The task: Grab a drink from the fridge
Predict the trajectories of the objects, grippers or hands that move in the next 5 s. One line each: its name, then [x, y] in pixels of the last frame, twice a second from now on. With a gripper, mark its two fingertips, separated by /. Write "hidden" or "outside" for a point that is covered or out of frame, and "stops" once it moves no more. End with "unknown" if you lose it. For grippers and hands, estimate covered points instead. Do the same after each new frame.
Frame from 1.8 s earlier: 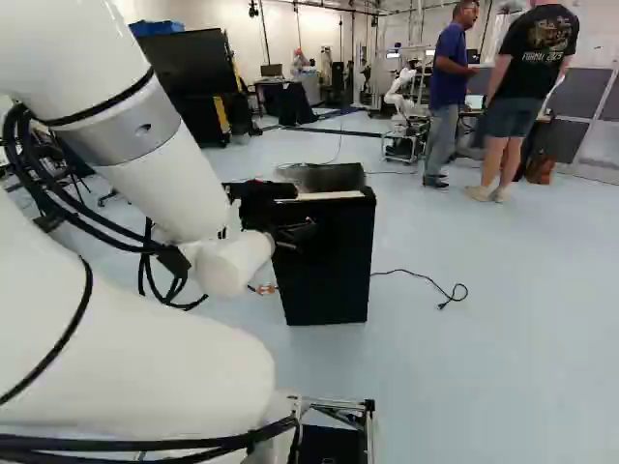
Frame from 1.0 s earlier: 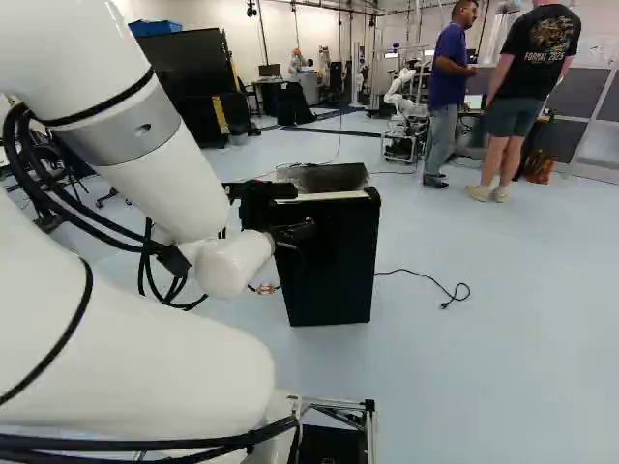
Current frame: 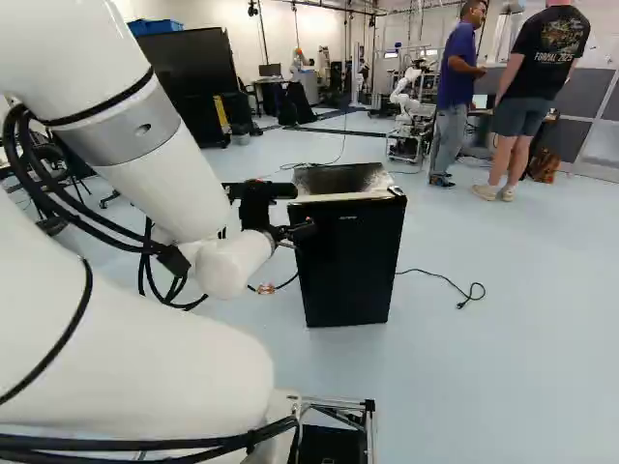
black mini fridge door: [348, 261] [359, 261] [368, 261] [372, 261] [376, 260] [380, 259] stops

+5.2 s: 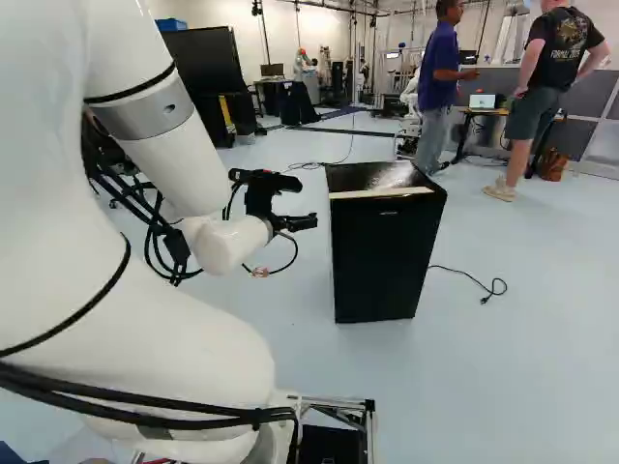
robot gripper with orange fingertips: [315, 214]/[274, 200] [317, 214]/[277, 202] [322, 216]/[285, 203] [327, 218]/[292, 204] [331, 218]/[300, 203] [335, 218]/[306, 202] [337, 216]/[311, 201] [341, 216]/[316, 201] [345, 218]/[320, 202] [348, 219]/[324, 203] [351, 219]/[327, 203]

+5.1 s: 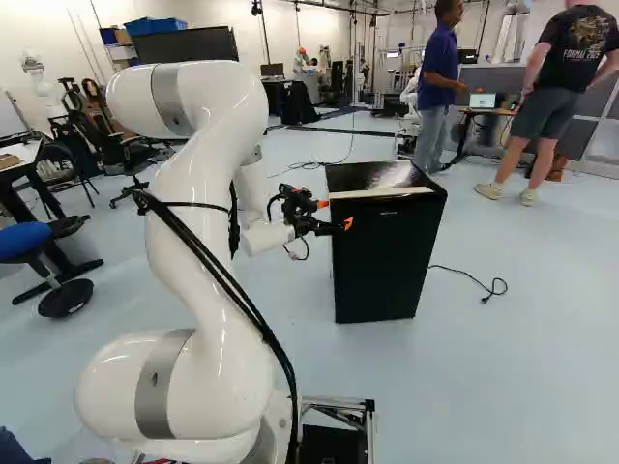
black mini fridge door: [384, 257] [385, 257] [388, 269] [393, 276] [395, 277] [399, 281] [408, 286] [418, 290] [427, 293] [438, 295] [450, 296]
robot gripper with orange fingertips: [352, 218]/[328, 203] [358, 220]/[333, 203] [363, 230]/[339, 212] [366, 242]/[343, 221] [376, 253]/[354, 230] [396, 260]/[372, 234] [417, 270]/[394, 238] [439, 282]/[417, 245] [461, 295]/[441, 253] [486, 306]/[467, 260] [506, 308]/[490, 260]

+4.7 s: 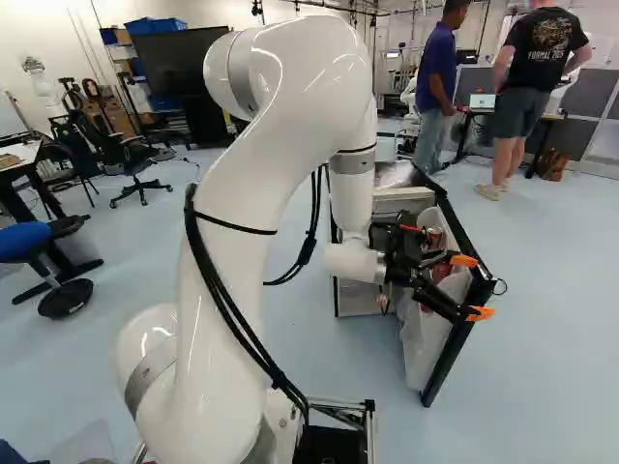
black mini fridge door: [443, 296] [455, 296] [465, 295] [473, 294] stops
robot gripper with orange fingertips: [495, 310]/[478, 263] [514, 307]/[498, 259] [530, 301]/[517, 253] [544, 294]/[533, 247] [548, 295]/[538, 246] [545, 306]/[531, 256] [531, 294]/[504, 248] [501, 272]/[465, 235] [475, 253]/[435, 222] [452, 238]/[408, 215] [432, 229]/[385, 213]

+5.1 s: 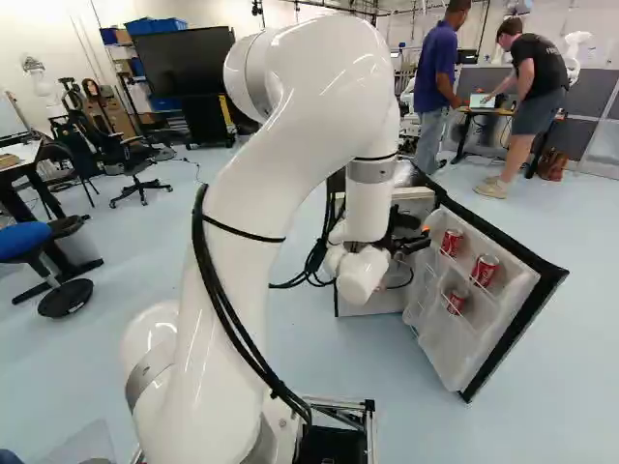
robot gripper with orange fingertips: [427, 228]/[381, 213] [407, 226]/[361, 217] [393, 229]/[349, 225] [383, 235]/[341, 237] [378, 238]/[338, 244] [377, 239]/[338, 245] [377, 237]/[340, 243] [376, 234]/[341, 239] [375, 231]/[341, 235] stops

